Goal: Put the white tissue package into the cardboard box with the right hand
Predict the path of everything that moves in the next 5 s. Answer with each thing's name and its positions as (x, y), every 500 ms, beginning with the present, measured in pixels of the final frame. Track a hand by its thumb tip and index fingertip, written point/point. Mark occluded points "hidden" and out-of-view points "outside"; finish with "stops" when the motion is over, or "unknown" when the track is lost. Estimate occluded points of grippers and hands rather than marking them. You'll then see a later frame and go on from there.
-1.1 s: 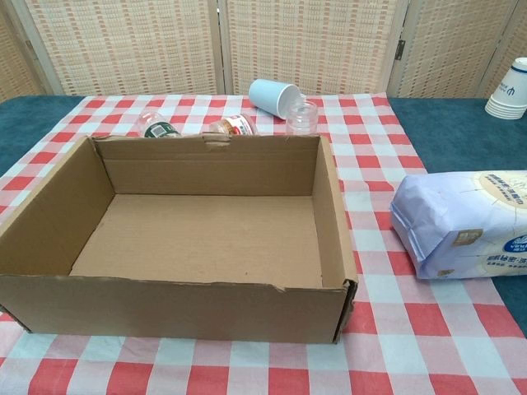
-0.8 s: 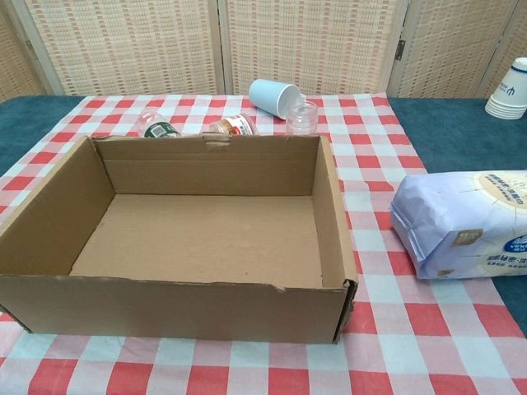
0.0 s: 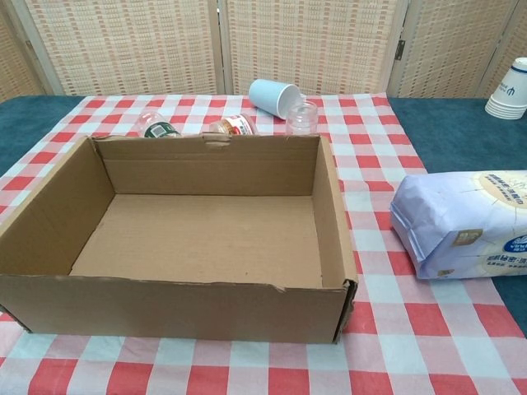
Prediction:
white and lavender tissue package: (491, 224) (491, 224) (491, 224) (491, 224) (491, 225) (497, 223) (498, 165) (444, 69) (208, 118) (173, 160) (170, 226)
robot hand with orange fingertips: outside (525, 197)/(500, 127) (525, 216)/(472, 142) (525, 235)/(458, 161) (525, 247)/(452, 173) (523, 249)/(467, 181) (524, 193)/(469, 117) (473, 101)/(410, 8) (237, 145)/(173, 47) (193, 182)/(144, 100) (190, 189)/(135, 98)

